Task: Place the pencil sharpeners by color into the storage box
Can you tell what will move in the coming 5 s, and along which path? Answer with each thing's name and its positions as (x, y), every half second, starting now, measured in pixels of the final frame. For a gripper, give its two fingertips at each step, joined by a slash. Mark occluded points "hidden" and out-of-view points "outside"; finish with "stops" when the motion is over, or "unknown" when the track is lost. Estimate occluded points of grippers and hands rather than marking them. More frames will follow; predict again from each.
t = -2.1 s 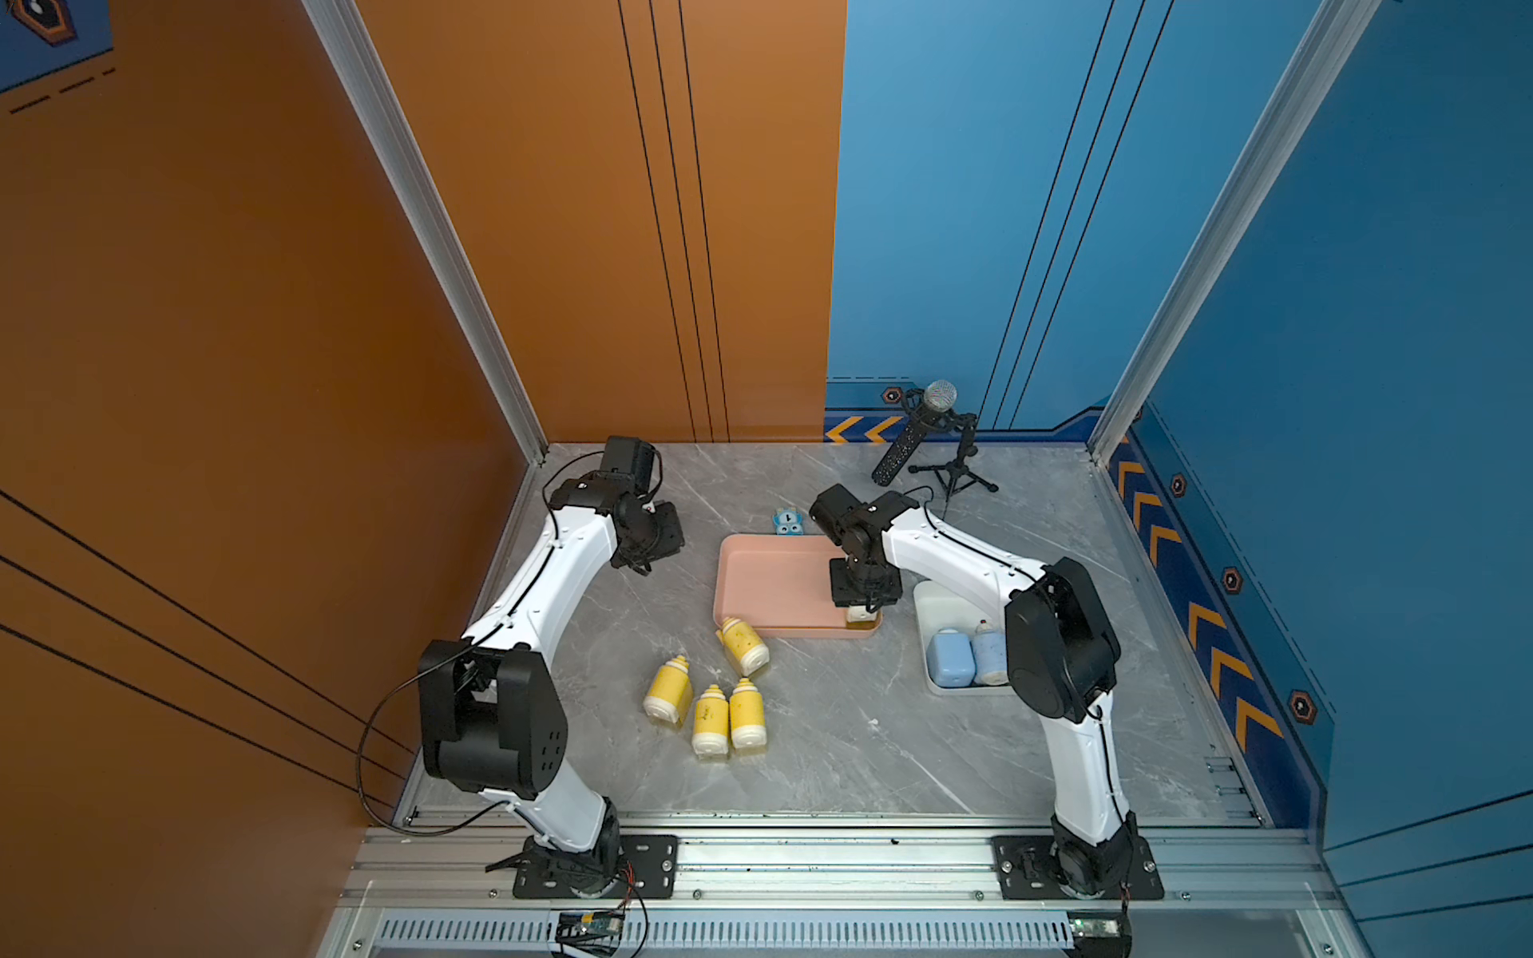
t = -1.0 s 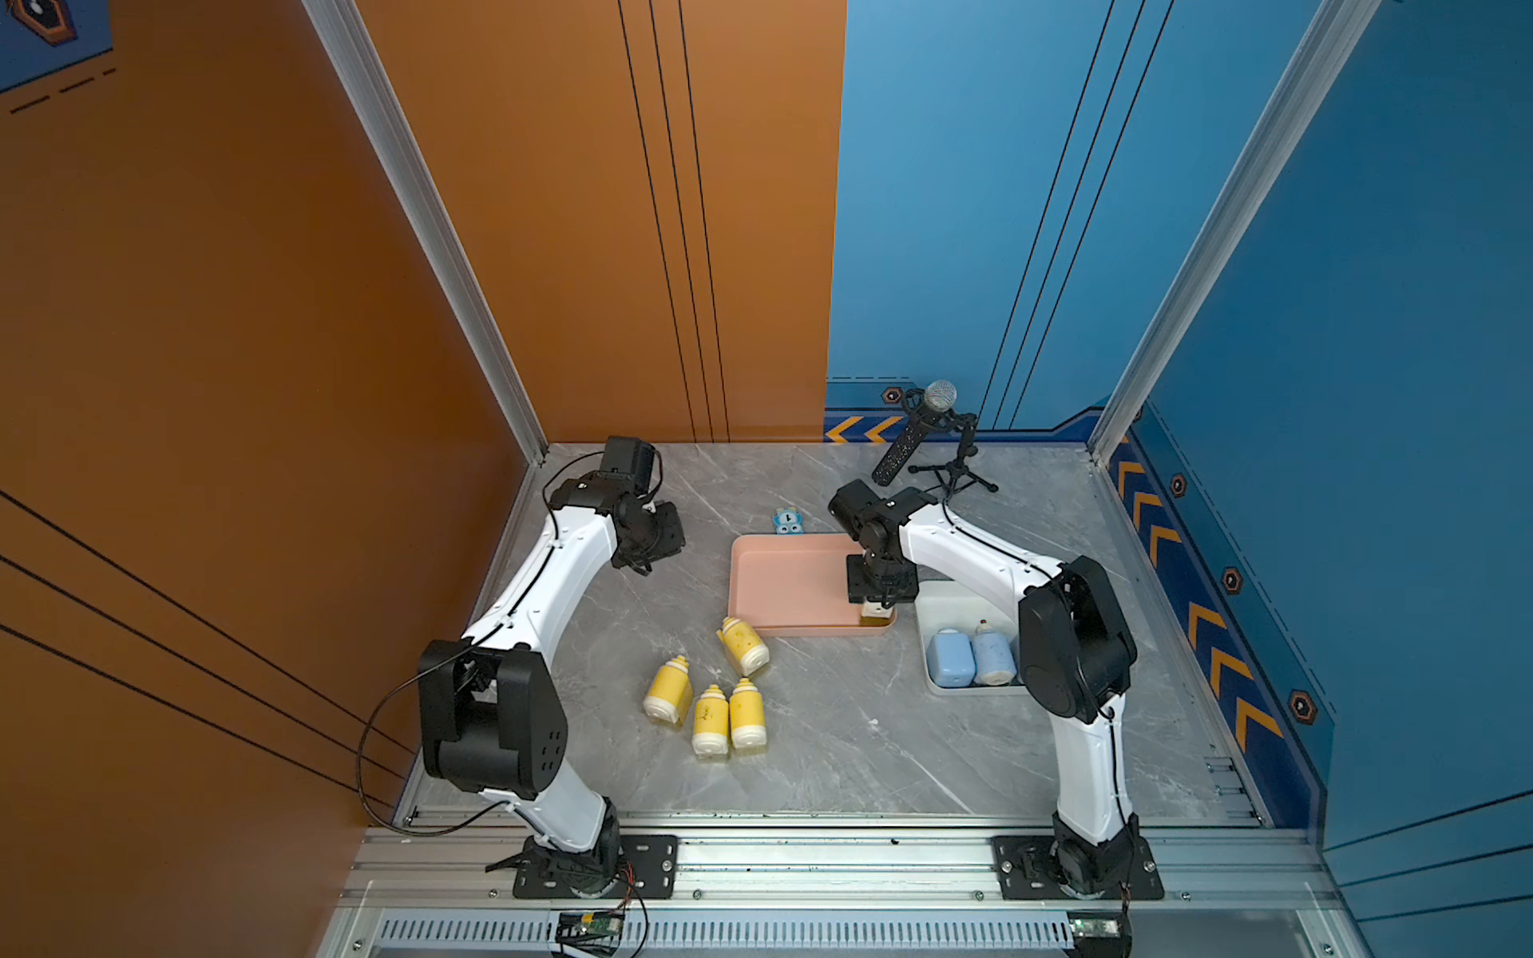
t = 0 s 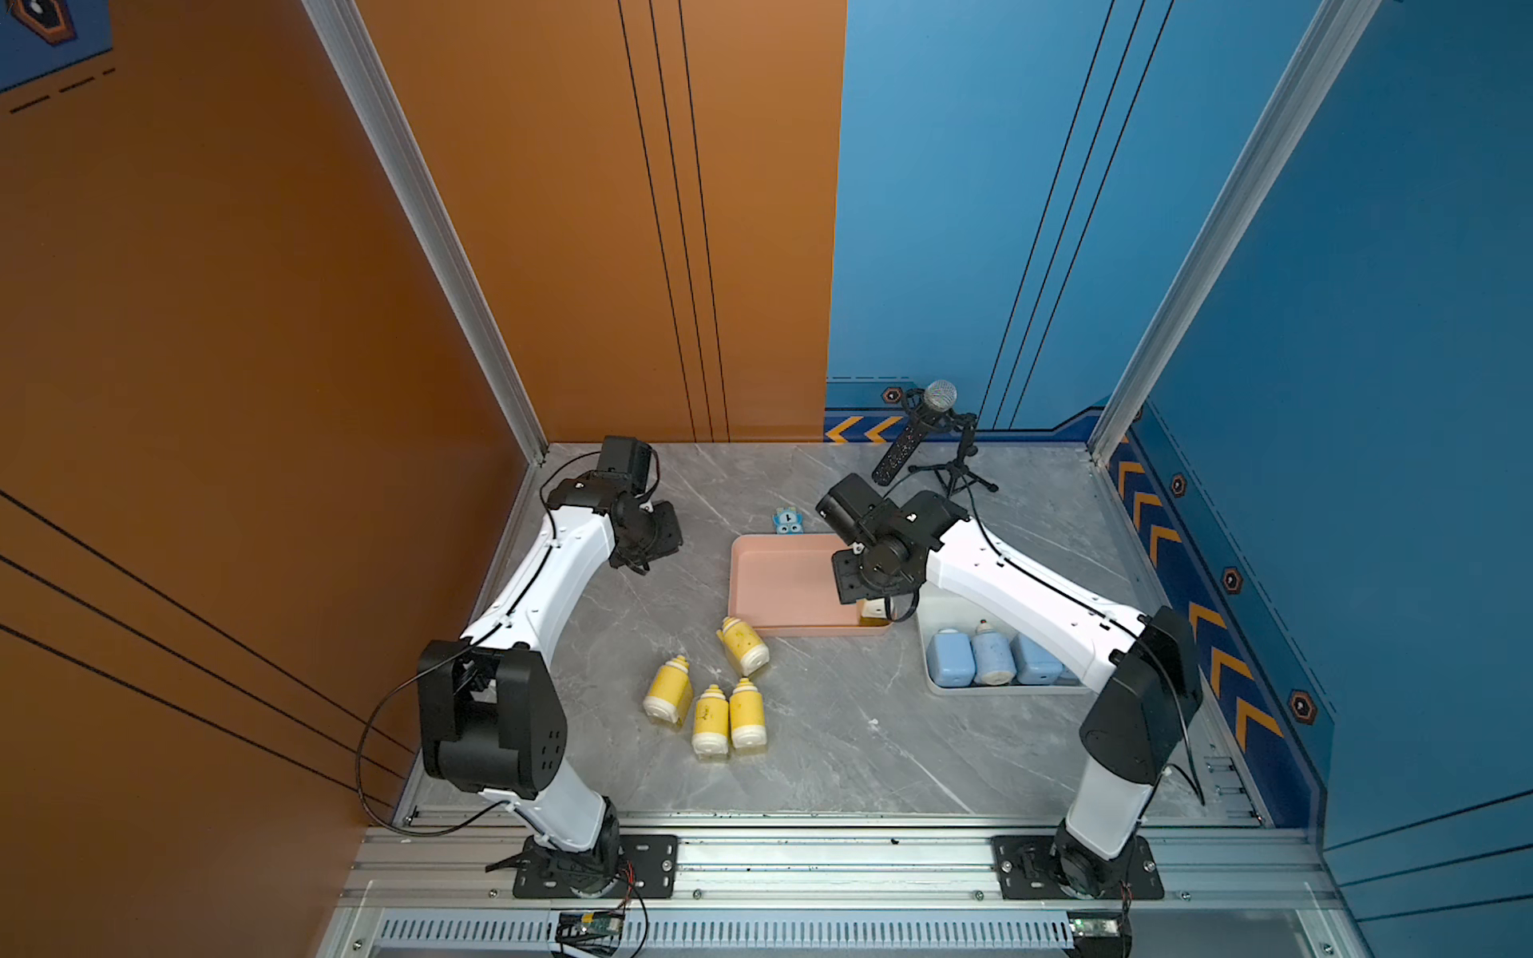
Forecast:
yellow pencil sharpener: (747, 716) (747, 716) (747, 716) (750, 719) (752, 721) (752, 721) hidden hidden hidden (823, 600) (824, 590)
robot's right gripper: (847, 586)/(885, 580) (787, 658)/(830, 640) (746, 722)/(788, 704) (737, 727)/(779, 710) (736, 726)/(773, 713) (739, 734)/(772, 722) (753, 734)/(783, 722) (795, 695)/(827, 684) (818, 619)/(848, 613) (806, 605)/(835, 601) (810, 594)/(839, 592)

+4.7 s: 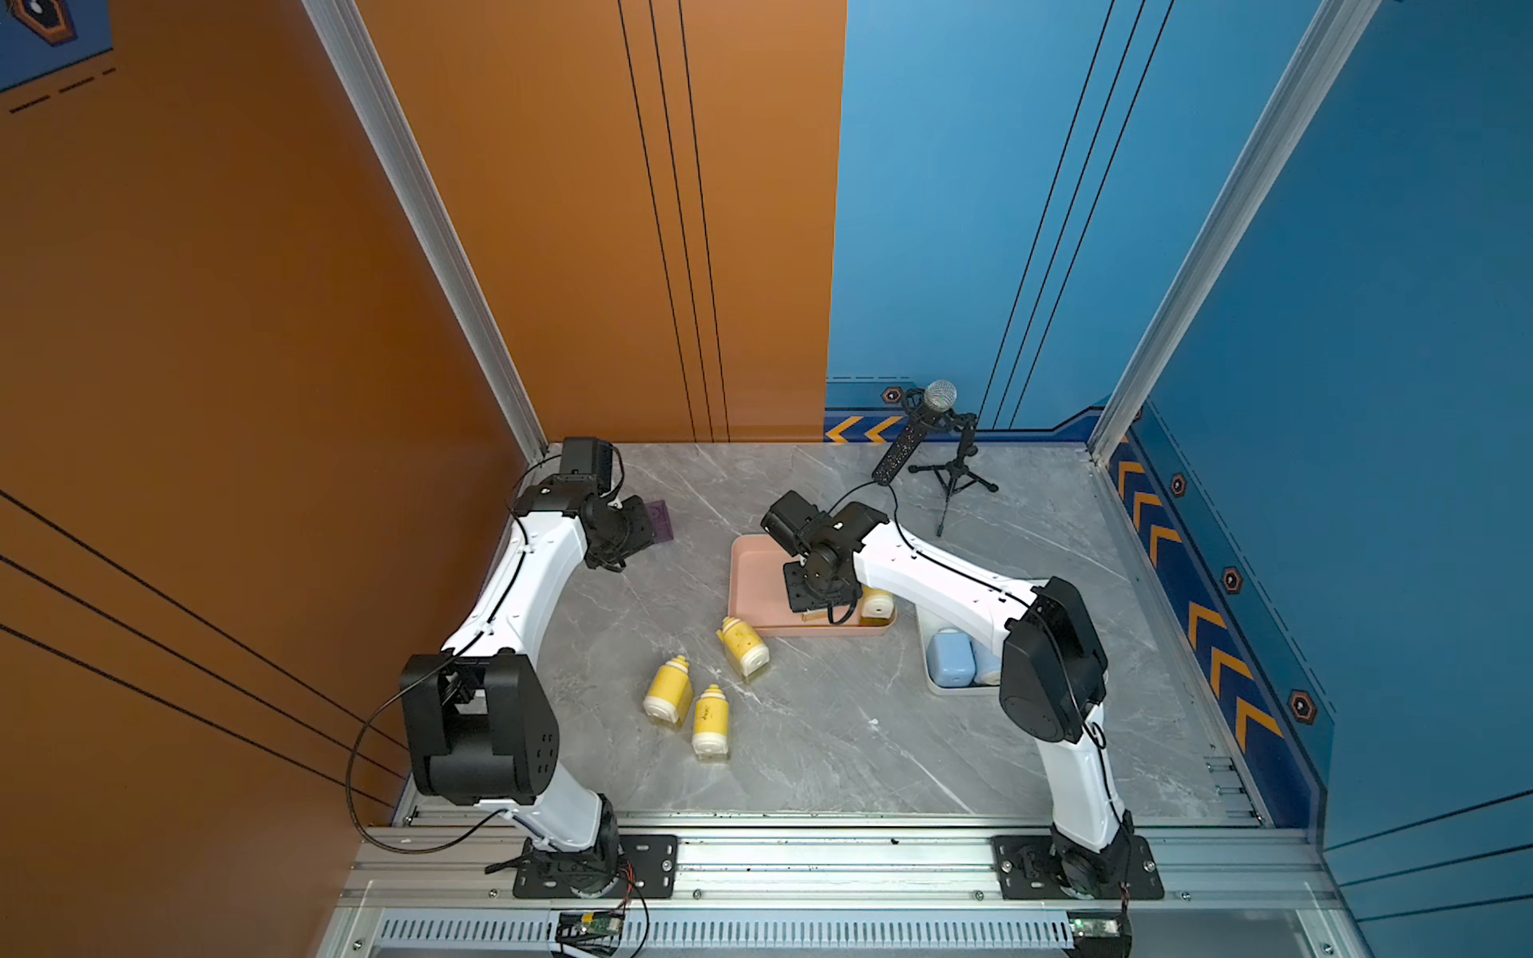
yellow pencil sharpener: (817, 594) (829, 587) (836, 589) (843, 596) stops
robot's left gripper: (633, 546)/(650, 536) (633, 546)/(650, 536) (633, 546)/(650, 536) (633, 546)/(650, 536) (633, 546)/(650, 536) (633, 546)/(650, 536) (633, 546)/(650, 536) (631, 546)/(648, 536) (631, 546)/(648, 536) (633, 546)/(650, 536) (678, 564)/(699, 555)
robot's right gripper: (801, 598)/(830, 594) (816, 591)/(844, 589) (824, 592)/(852, 592) (832, 603)/(860, 602) (834, 605)/(862, 604) (834, 604)/(862, 604) (832, 604)/(864, 604) (832, 603)/(865, 604) (827, 584)/(862, 585) (856, 589)/(895, 587) (925, 612)/(966, 610)

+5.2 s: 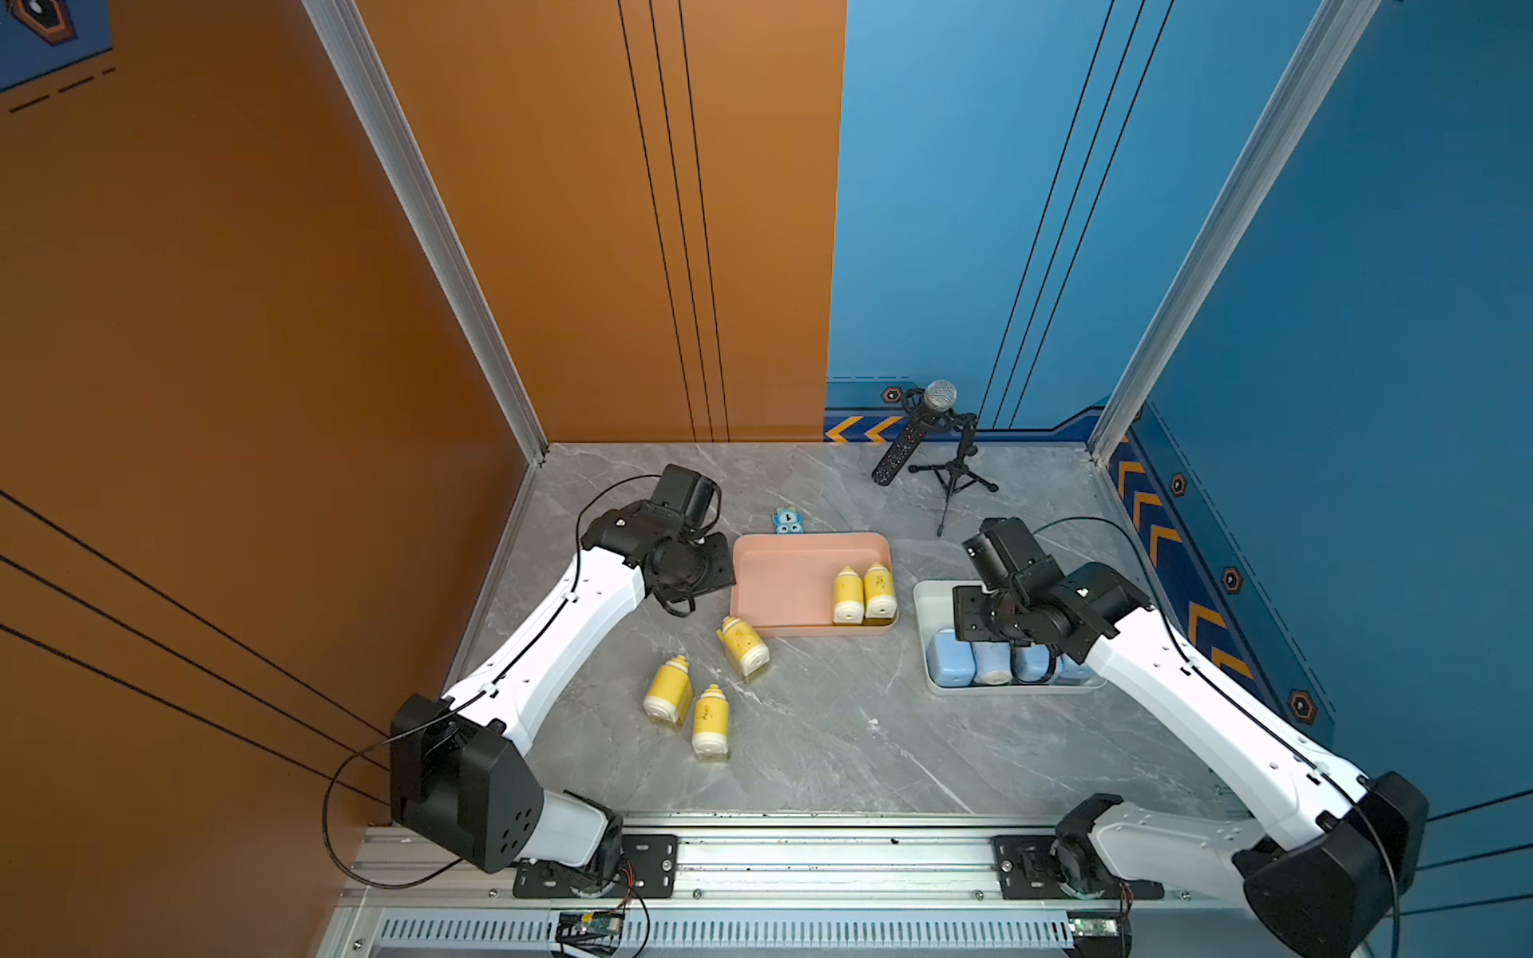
yellow pencil sharpener: (745, 647) (745, 647) (745, 647) (745, 647) (745, 647) (745, 647) (743, 653) (743, 654) (746, 651) (757, 639) (776, 621)
robot's left gripper: (701, 582)/(730, 572) (701, 648)/(740, 638) (711, 657)/(749, 647) (716, 648)/(757, 636) (722, 646)/(762, 634) (726, 647)/(763, 634) (726, 659)/(758, 647) (728, 661)/(757, 651) (733, 663)/(762, 651) (746, 647)/(776, 637) (780, 593)/(809, 587)
robot's right gripper: (956, 614)/(999, 614) (990, 622)/(1032, 625) stops

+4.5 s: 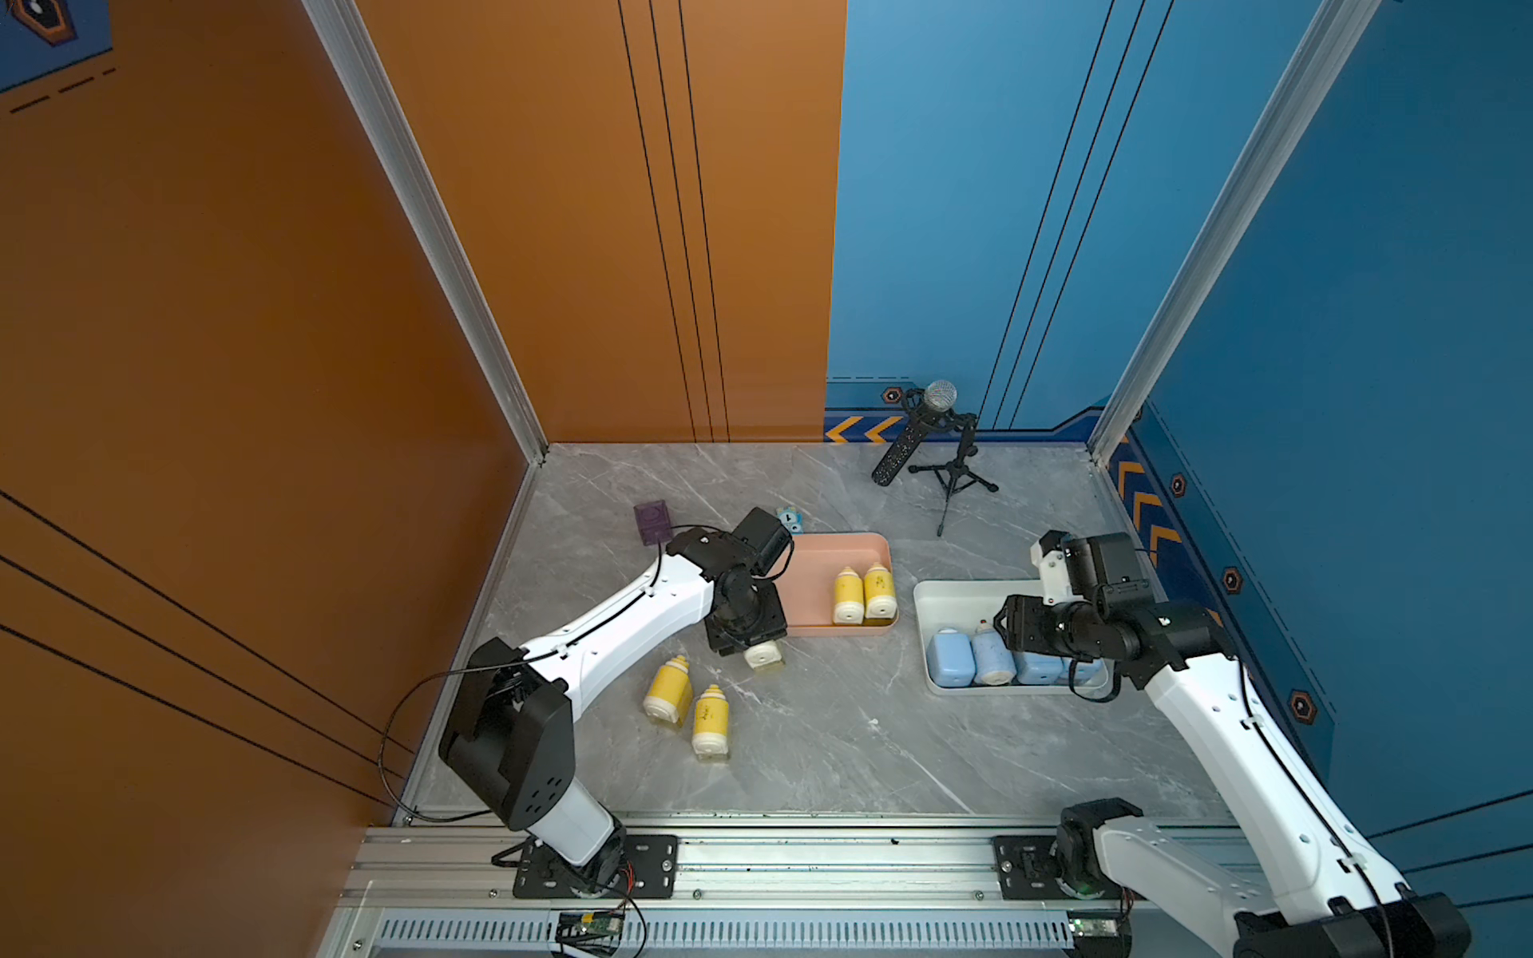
yellow pencil sharpener: (757, 639) (776, 621) (795, 602) (807, 595) (811, 596) stops
robot's left gripper: (747, 646)/(777, 636) (780, 593)/(809, 587) (789, 594)/(817, 589) (797, 602)/(826, 598) (802, 603)/(830, 599) (804, 603)/(832, 599) (803, 607)/(835, 603) (803, 607)/(835, 603) (804, 602)/(837, 598) (803, 588)/(836, 582) (757, 605)/(793, 601)

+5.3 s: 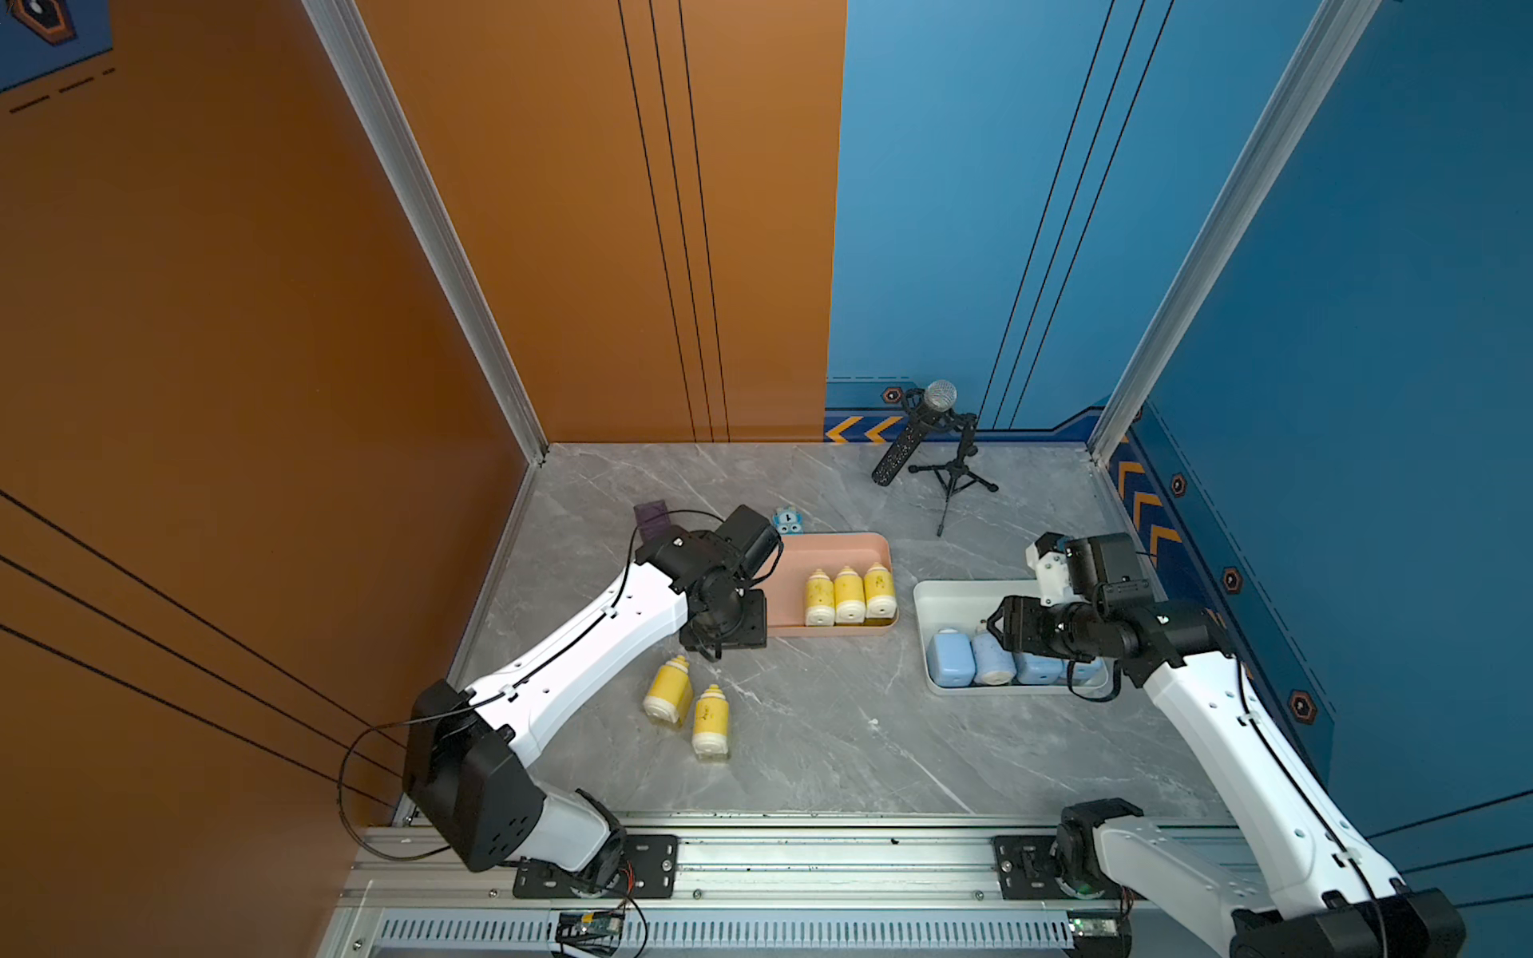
yellow pencil sharpener: (711, 723) (711, 723) (711, 723) (711, 723) (718, 717) (739, 698) (759, 649) (768, 612) (775, 602) stops
robot's left gripper: (717, 640)/(757, 639) (704, 694)/(747, 699) (692, 712)/(741, 718) (684, 731)/(730, 738) (702, 729)/(733, 733) (714, 719)/(746, 723) (748, 654)/(779, 654) (767, 605)/(796, 602) stops

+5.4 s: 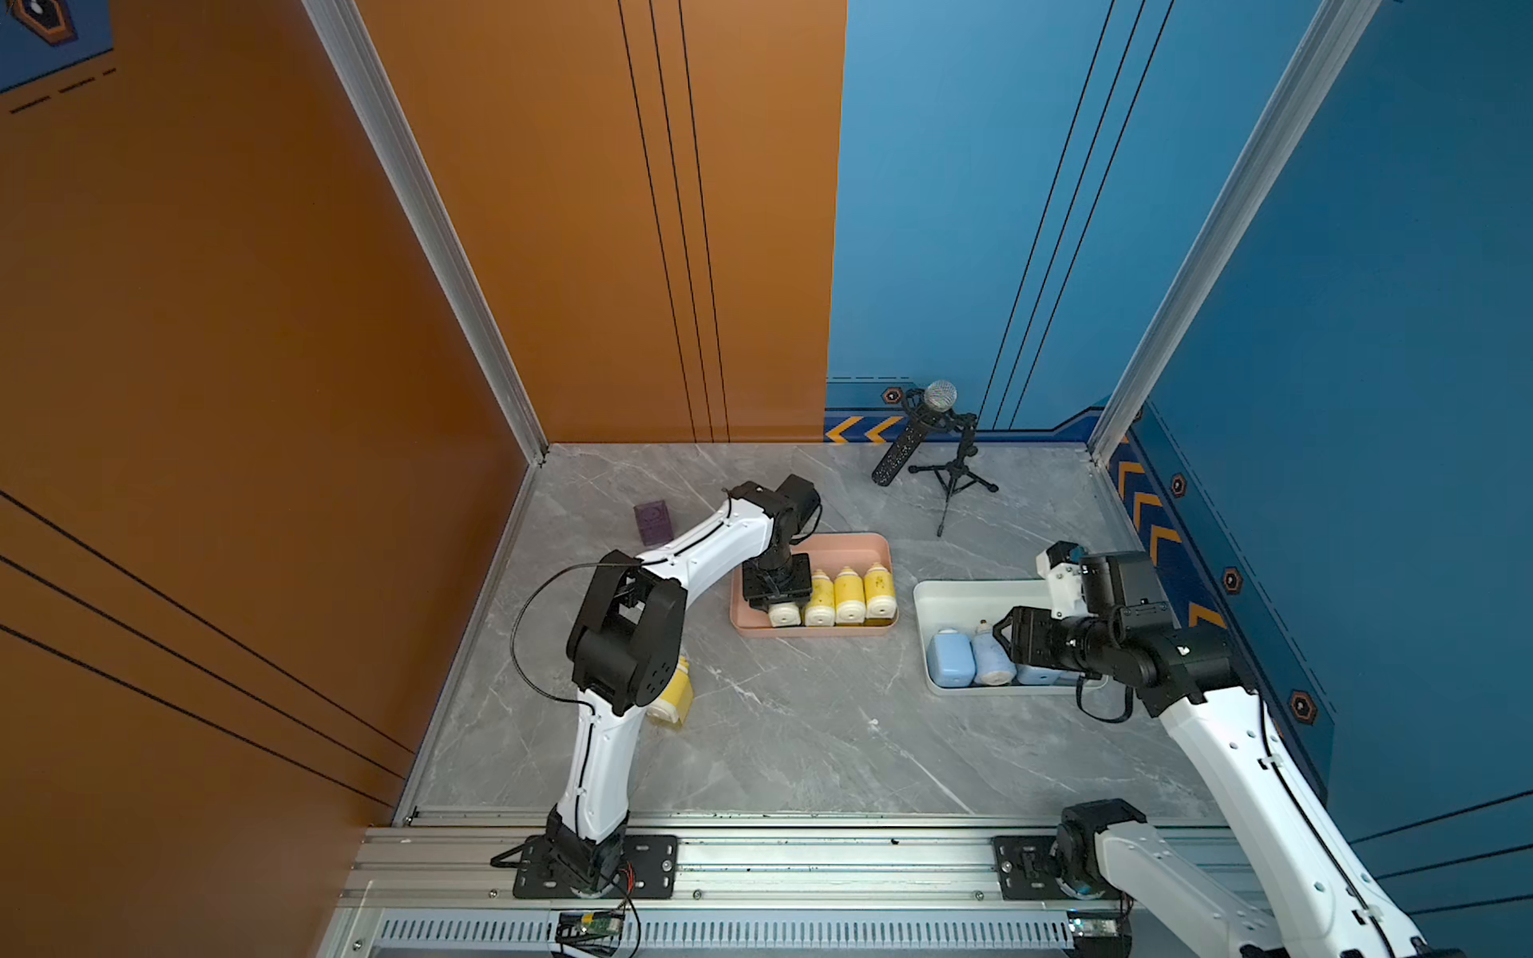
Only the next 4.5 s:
robot's left gripper: (773, 610)/(801, 606) (775, 609)/(802, 605) (774, 609)/(802, 605) (773, 608)/(804, 604) (772, 608)/(804, 604) (774, 603)/(806, 598) (772, 589)/(805, 583) (690, 614)/(734, 609) (643, 680)/(692, 676) (642, 691)/(691, 687)

